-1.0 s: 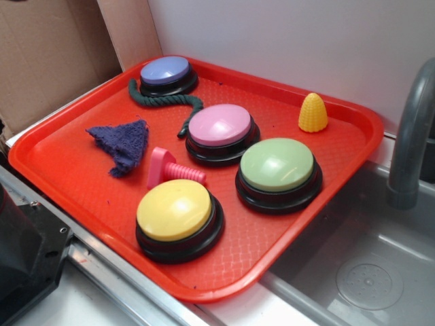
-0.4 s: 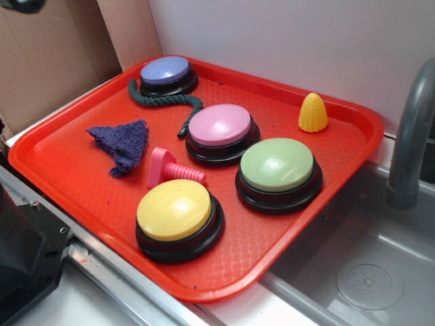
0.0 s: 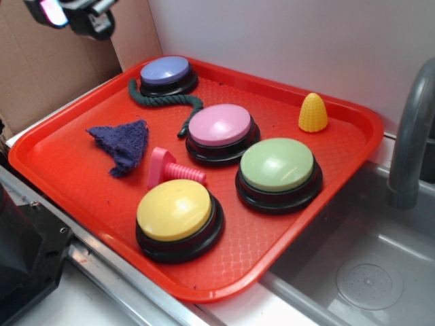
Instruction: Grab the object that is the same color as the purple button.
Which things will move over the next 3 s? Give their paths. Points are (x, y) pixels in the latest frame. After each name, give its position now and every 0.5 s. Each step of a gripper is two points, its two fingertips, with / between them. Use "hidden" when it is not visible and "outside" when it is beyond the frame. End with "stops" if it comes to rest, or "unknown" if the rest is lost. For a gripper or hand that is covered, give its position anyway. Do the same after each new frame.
dark purple cloth: (122, 145) (122, 145) (122, 145) (116, 148) (110, 147) (114, 113) (117, 79)
robot's right gripper: (70, 29)/(107, 37) (118, 82)/(157, 91) (117, 120)/(155, 132) (114, 132)/(150, 145) (119, 135)/(143, 142) (112, 132)/(133, 138) (118, 78)/(141, 82)

